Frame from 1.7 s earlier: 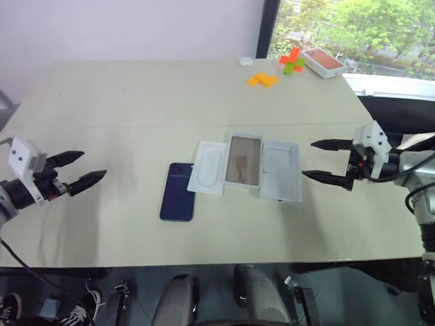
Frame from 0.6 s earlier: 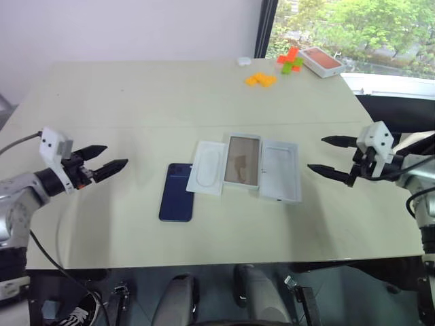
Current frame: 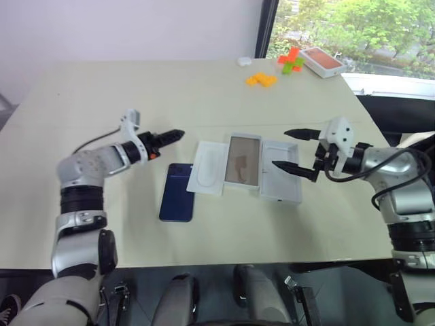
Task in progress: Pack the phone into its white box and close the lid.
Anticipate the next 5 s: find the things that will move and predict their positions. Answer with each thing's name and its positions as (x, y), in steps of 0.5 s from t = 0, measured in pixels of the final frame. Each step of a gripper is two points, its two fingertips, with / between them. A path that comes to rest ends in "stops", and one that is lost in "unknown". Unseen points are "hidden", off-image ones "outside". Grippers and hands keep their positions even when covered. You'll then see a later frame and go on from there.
white molded tray insert: (208, 168) (209, 168) (210, 168) (209, 164) (212, 155) (243, 153) (244, 155) (245, 156) (245, 155) (242, 158) (242, 158)
left gripper: (182, 131)/(185, 132) (193, 139)/(193, 141) (203, 147)/(201, 150) (207, 149)/(204, 152) (208, 140)/(206, 143) (238, 137)/(236, 140) (250, 134)/(244, 139) (259, 127)/(249, 134) (257, 121)/(247, 129) (224, 120)/(226, 127) (176, 123)/(195, 136)
right gripper: (284, 132)/(272, 162) (284, 132)/(271, 161) (283, 131)/(270, 161) (282, 131)/(269, 160) (282, 134)/(269, 164) (282, 151)/(273, 180) (282, 150)/(272, 179) (280, 149)/(269, 178) (278, 147)/(267, 176) (271, 141)/(263, 160) (252, 139)/(251, 143)

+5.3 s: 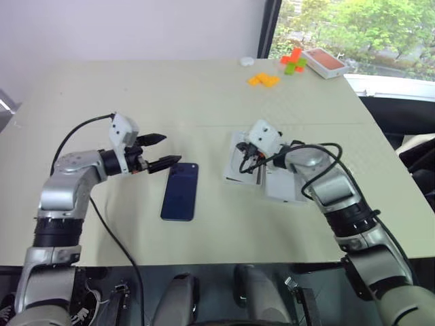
white molded tray insert: (243, 158) (244, 158) (244, 158) (244, 158) (244, 158) (244, 158) (242, 164) (241, 171) (237, 180) stops
white box base with brown interior: (243, 161) (243, 161) (243, 161) (243, 161) (244, 160) (244, 160) (242, 166) (241, 173) (237, 181) stops
left gripper: (167, 137)/(181, 157) (169, 139)/(183, 163) (168, 136)/(183, 159) (168, 138)/(181, 161) (167, 146)/(178, 170) (167, 151)/(177, 177) (167, 150)/(178, 176) (167, 150)/(179, 175) (166, 149)/(178, 175) (166, 149)/(177, 175) (161, 148)/(173, 171)
right gripper: (237, 145)/(239, 148) (243, 162)/(243, 167) (246, 165)/(246, 170) (243, 165)/(242, 173) (241, 170)/(237, 185) (239, 174)/(234, 192) (239, 183)/(236, 197) (240, 191)/(239, 201) (235, 201)/(234, 212) (234, 202)/(233, 214) (230, 188)/(228, 200)

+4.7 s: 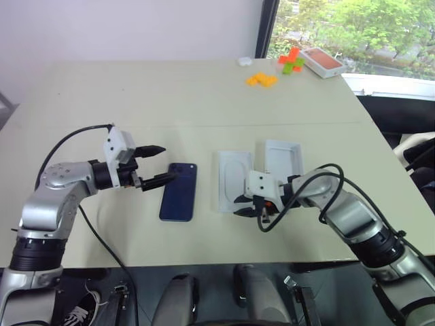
left gripper: (166, 149)/(177, 175) (157, 148)/(170, 168) (149, 148)/(162, 160) (144, 167)/(150, 169) (156, 182)/(158, 183) (165, 183)/(164, 186) (172, 181)/(168, 186) (180, 184)/(174, 189) (183, 191)/(178, 194) (174, 191)/(171, 194) (173, 187)/(171, 189)
right gripper: (234, 202)/(233, 213) (227, 179)/(225, 191) (221, 155)/(216, 168) (204, 165)/(203, 168) (201, 179)/(201, 183) (200, 182)/(200, 186) (195, 182)/(195, 187) (192, 182)/(192, 186) (193, 181)/(193, 186) (194, 178)/(194, 186) (210, 164)/(207, 183)

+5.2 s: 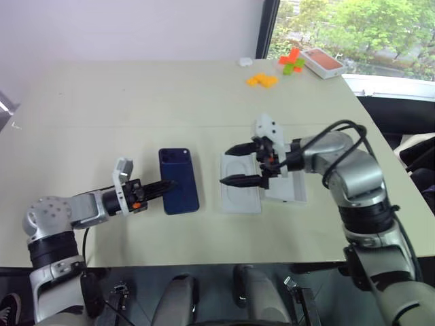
white box lid with phone picture: (284, 172) (284, 172) (284, 172) (284, 172) (286, 172) (286, 172) (286, 172) (288, 171) (293, 169) (294, 172) (289, 175)
dark blue phone: (179, 181) (232, 162) (236, 176) (239, 180) stops
left gripper: (177, 183)/(175, 186) (231, 165)/(229, 168) (233, 177)/(231, 180) (240, 171)/(234, 178) (226, 167)/(220, 171) (202, 152)/(210, 163) (192, 147)/(208, 161) (194, 147)/(210, 160) (194, 144)/(211, 157) (196, 145)/(212, 158) (197, 149)/(213, 163)
right gripper: (224, 153)/(220, 181) (266, 156)/(262, 185) (267, 155)/(261, 185) (263, 155)/(257, 185) (259, 152)/(254, 181) (266, 143)/(252, 165) (274, 142)/(259, 161) (277, 148)/(266, 165) (282, 158)/(274, 169) (284, 164)/(276, 178) (282, 164)/(271, 189)

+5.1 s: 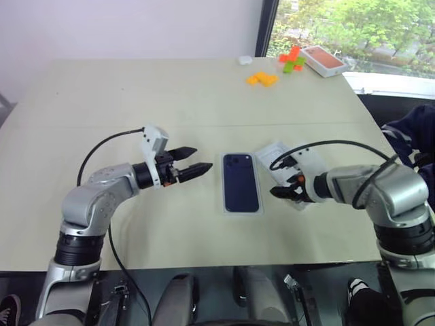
white box lid with phone picture: (288, 175) (290, 175) (285, 151) (245, 136) (217, 145) (209, 169) (211, 172) (210, 169) (216, 171) (219, 172) (230, 174)
left gripper: (197, 149)/(213, 164) (199, 156)/(214, 172) (189, 151)/(203, 166) (164, 141)/(175, 156) (150, 134)/(158, 150) (167, 149)/(175, 165) (167, 164)/(177, 180) (169, 166)/(180, 180) (182, 170)/(192, 182) (205, 173)/(208, 175) (221, 174)/(224, 175)
right gripper: (281, 164)/(270, 192) (278, 164)/(274, 186) (275, 138)/(272, 159) (241, 130)/(237, 136) (217, 142)/(213, 139) (207, 165)/(203, 163) (209, 164)/(205, 162) (209, 164)/(205, 162) (216, 166)/(212, 164) (222, 163)/(218, 162) (245, 156)/(239, 160)

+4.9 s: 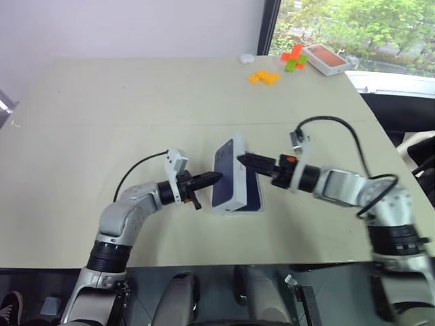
white box lid with phone picture: (229, 173) (232, 178) (234, 179) (233, 179) (236, 179) (239, 178) (242, 177) (244, 178) stops
left gripper: (220, 174)/(223, 175) (227, 174)/(230, 176) (204, 177)/(207, 178) (202, 183)/(205, 185) (211, 183)/(214, 184) (215, 179)/(218, 180) (217, 179)/(220, 180) (220, 179)/(222, 181) (222, 179)/(225, 181) (217, 171)/(220, 173) (222, 158)/(225, 160)
right gripper: (240, 156)/(237, 158) (263, 156)/(250, 168) (259, 158)/(254, 162) (253, 167)/(251, 169) (257, 172)/(254, 174) (260, 175)/(258, 176) (263, 173)/(261, 174) (265, 175)/(263, 177) (267, 176)/(265, 177) (268, 167)/(266, 169) (258, 151)/(256, 153)

